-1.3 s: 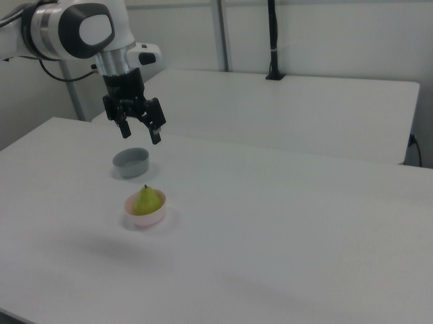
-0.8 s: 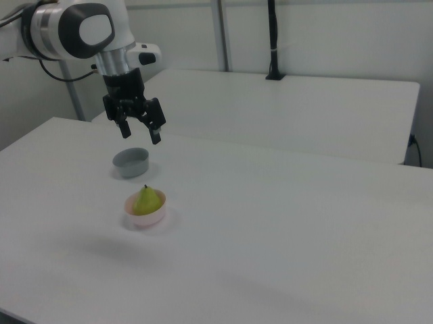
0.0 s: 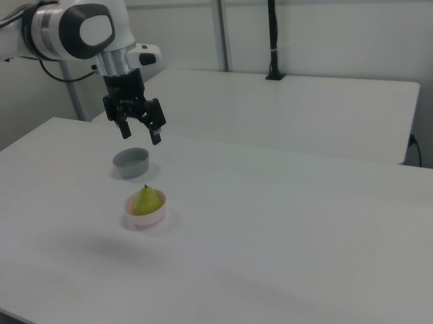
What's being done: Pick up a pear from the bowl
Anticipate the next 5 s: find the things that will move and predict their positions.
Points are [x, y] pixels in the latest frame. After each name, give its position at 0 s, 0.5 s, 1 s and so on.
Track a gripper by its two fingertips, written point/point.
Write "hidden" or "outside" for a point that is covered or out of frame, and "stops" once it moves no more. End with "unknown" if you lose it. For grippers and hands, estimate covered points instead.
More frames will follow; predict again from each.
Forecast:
green pear: [147, 202] [147, 202] [147, 202] [147, 202] [146, 200] [143, 193] [140, 187] [152, 183] [177, 181] [201, 180] [213, 193]
gripper: [157, 143]/[129, 138] [156, 148]/[126, 144] [154, 175]/[125, 174] [159, 196]/[131, 194] [160, 203]/[133, 202] [159, 204]/[136, 203] [152, 196]/[130, 195] [144, 169]/[121, 169] [172, 164]/[148, 162] [214, 176]/[191, 174] [228, 205]/[206, 202]

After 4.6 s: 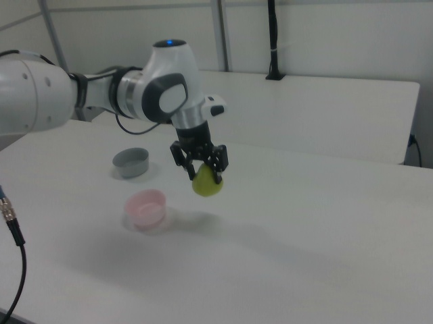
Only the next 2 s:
green pear: [207, 180] [215, 197] [219, 205] stops
gripper: [219, 183]/[196, 180] [229, 207]/[207, 204] [232, 205]/[205, 201] [209, 170]/[180, 166] [158, 143]/[131, 138]

